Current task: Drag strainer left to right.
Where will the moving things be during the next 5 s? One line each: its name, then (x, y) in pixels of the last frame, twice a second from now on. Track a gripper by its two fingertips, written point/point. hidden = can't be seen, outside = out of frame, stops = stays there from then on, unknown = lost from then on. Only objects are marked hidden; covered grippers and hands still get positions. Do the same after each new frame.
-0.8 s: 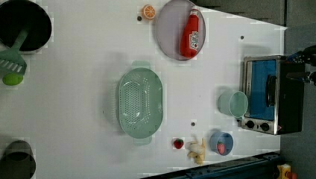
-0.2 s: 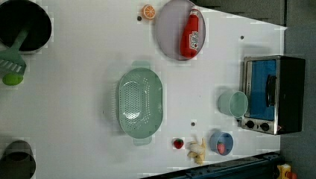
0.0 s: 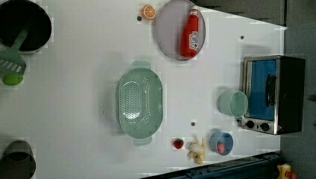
green oval strainer: (140, 103) (140, 103) (140, 103) (140, 103) (140, 103) (140, 103) (141, 102) (153, 100) (167, 99) (179, 97) (191, 97)
black robot gripper: (309, 98)/(315, 118) (182, 103)/(202, 127) (149, 102)/(160, 129) (131, 94)/(137, 119) (133, 89)/(137, 113) (138, 87)/(141, 110) (146, 85)/(149, 108) (160, 86)/(163, 107) (174, 85)/(176, 106) (185, 83)/(188, 104) (195, 84)/(198, 104)

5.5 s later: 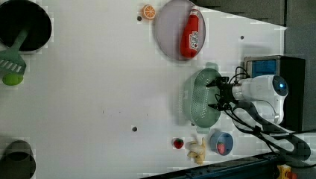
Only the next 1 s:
green oval strainer: (204, 98) (211, 98) (214, 98)
black robot gripper: (206, 86)/(208, 105) (216, 86)/(218, 106) (233, 86)/(240, 106)

